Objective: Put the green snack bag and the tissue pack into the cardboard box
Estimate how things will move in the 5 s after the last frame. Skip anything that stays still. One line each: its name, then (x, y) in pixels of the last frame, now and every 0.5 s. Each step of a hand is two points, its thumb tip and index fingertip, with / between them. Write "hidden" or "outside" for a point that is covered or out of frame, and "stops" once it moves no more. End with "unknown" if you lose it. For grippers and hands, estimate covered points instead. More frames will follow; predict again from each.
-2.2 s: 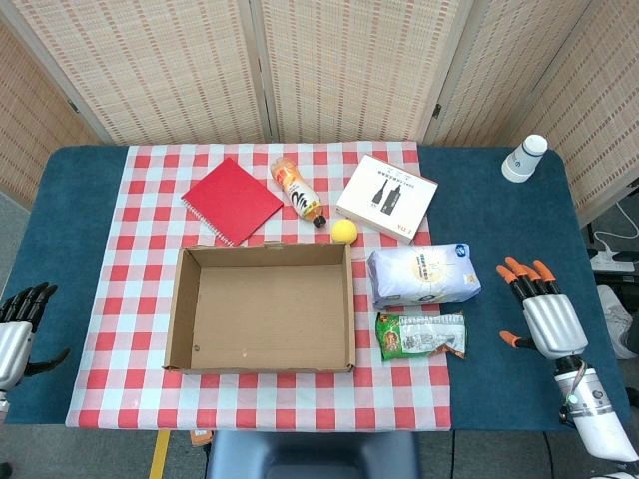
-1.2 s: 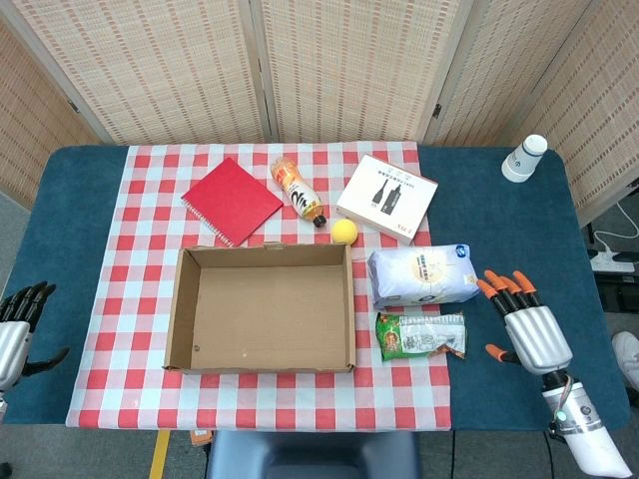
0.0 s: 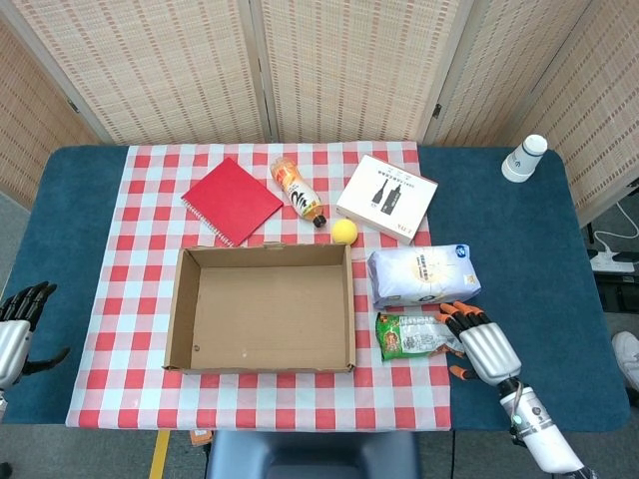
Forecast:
green snack bag: (420, 335) (420, 335) (420, 335) (420, 335) (421, 338) (424, 335) (401, 322) (361, 303) (284, 297) (274, 317) (274, 322)
left robot hand: (69, 348)/(56, 284) (70, 348)/(57, 284) (69, 348)/(56, 284) (69, 348)/(55, 284) (68, 348)/(54, 284) (67, 348)/(53, 284) (67, 347)/(53, 284) (66, 347)/(52, 284) (58, 346)/(42, 283) (56, 345)/(40, 283) (60, 346)/(45, 283)
right robot hand: (450, 368)/(436, 316) (445, 367)/(432, 316) (441, 364)/(428, 316) (439, 363)/(427, 318) (440, 359)/(433, 324) (443, 358)/(438, 328) (424, 345)/(418, 316) (391, 324)/(380, 294) (315, 316)/(295, 285) (289, 320)/(251, 267) (354, 292)/(320, 230)

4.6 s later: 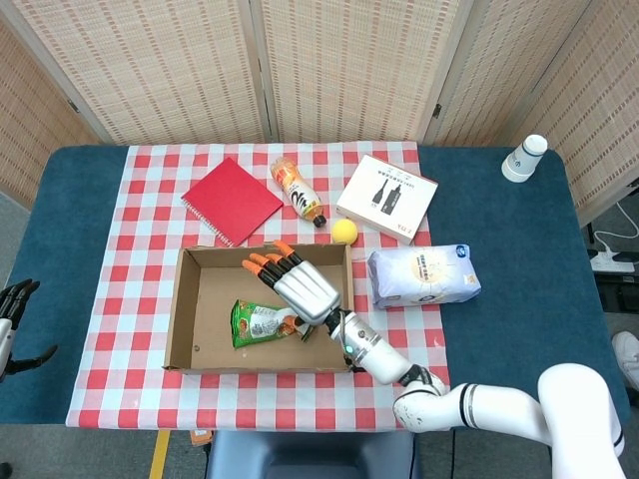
pale blue tissue pack: (422, 275) (422, 275) (422, 275) (422, 275) (422, 275) (422, 275) (420, 275) (407, 247) (315, 262) (281, 285) (277, 289)
right robot hand: (286, 320)/(243, 262) (371, 285)/(339, 221) (430, 278)/(405, 213) (440, 303)/(415, 240) (435, 307)/(410, 245) (432, 304)/(409, 247) (428, 297)/(408, 252) (417, 274)/(399, 225) (331, 288)/(302, 241) (299, 309)/(262, 260) (304, 298)/(263, 239)

